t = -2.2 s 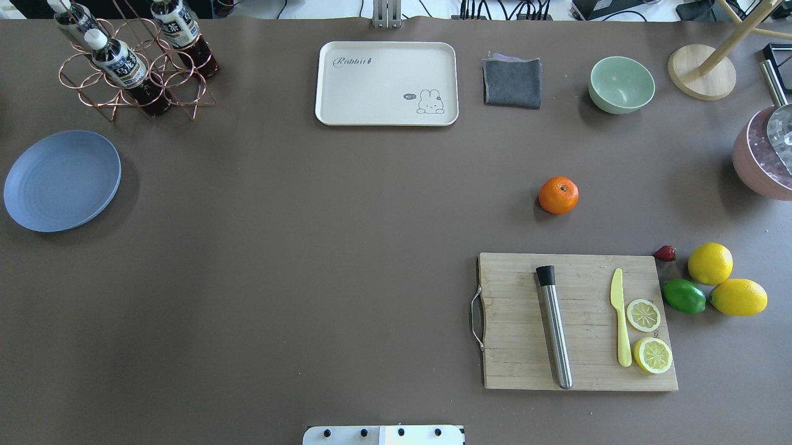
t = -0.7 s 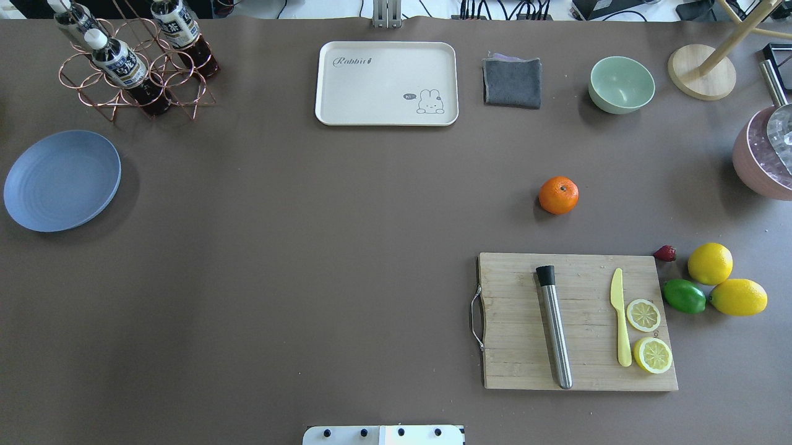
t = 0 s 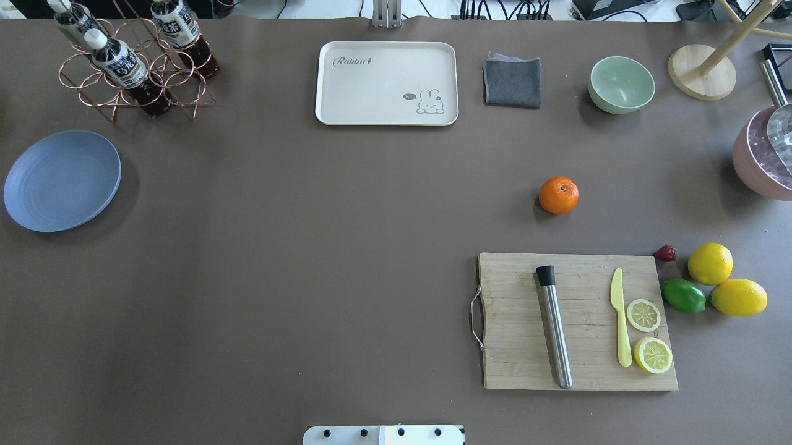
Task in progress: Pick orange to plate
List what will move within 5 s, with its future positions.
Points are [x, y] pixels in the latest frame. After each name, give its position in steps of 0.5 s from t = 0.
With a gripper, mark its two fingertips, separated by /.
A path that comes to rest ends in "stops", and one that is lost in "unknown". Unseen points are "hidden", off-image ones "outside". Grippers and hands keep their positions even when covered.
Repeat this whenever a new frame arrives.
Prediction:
blue plate: [63, 180] [63, 180] [63, 180] [63, 180] [63, 180] [63, 180] [63, 180] [63, 180] [63, 180] [63, 191] [99, 171]
robot's left gripper: outside outside outside outside outside outside/[12, 193] outside/[18, 191] outside/[20, 188] [3, 182]/[24, 186] [17, 182]/[18, 182] [35, 160]/[37, 160]

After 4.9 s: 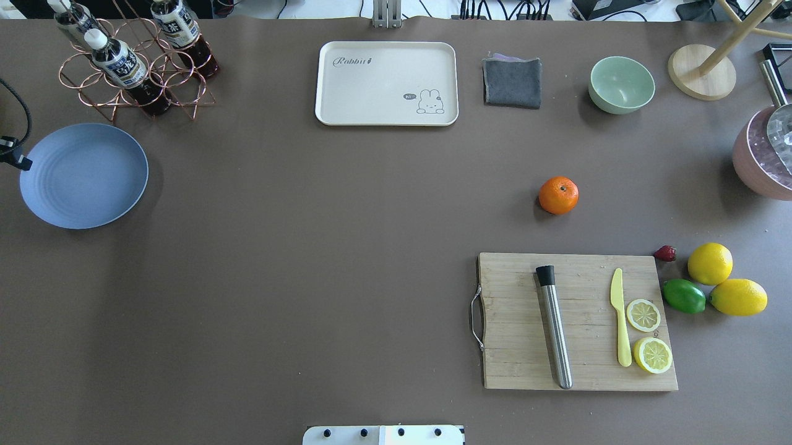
blue plate: [84, 176] [140, 158] [261, 185] [346, 220] [380, 247] [383, 253] stops
orange: [558, 195] [558, 195] [558, 195] [558, 195] [558, 195] [559, 195] [558, 193] [518, 189] [458, 200] [410, 229] [377, 250]
robot's left gripper: [28, 167]/[30, 167] [80, 156]/[81, 156] [200, 187]/[202, 186] [287, 224]/[289, 223] [321, 250]/[322, 250] [323, 254]/[325, 253] [319, 254]/[331, 253] [298, 241]/[330, 238] [222, 199]/[256, 199] [184, 175]/[218, 176] [177, 170]/[211, 171]
robot's right gripper: outside [781, 183]/outside [681, 174]/[721, 167] [595, 175]/[637, 168] [552, 181]/[593, 175] [542, 194]/[582, 187] [543, 197]/[579, 191] [511, 183]/[545, 179] [424, 204]/[460, 205] [365, 245]/[403, 246] [358, 249]/[396, 250]

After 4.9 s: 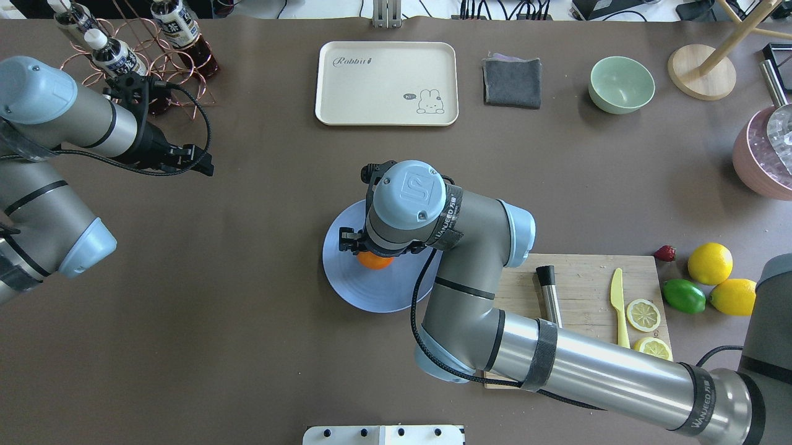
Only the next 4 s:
robot's left gripper: [178, 170]/[212, 172] [177, 170]/[211, 171] [166, 163]/[202, 163] [63, 146]/[105, 146] outside outside outside outside outside
robot's right gripper: [357, 250]/[395, 251] [364, 249]/[401, 251] [367, 235]/[413, 237] [467, 177]/[514, 179] [657, 150]/[701, 142] [784, 152]/outside outside outside outside

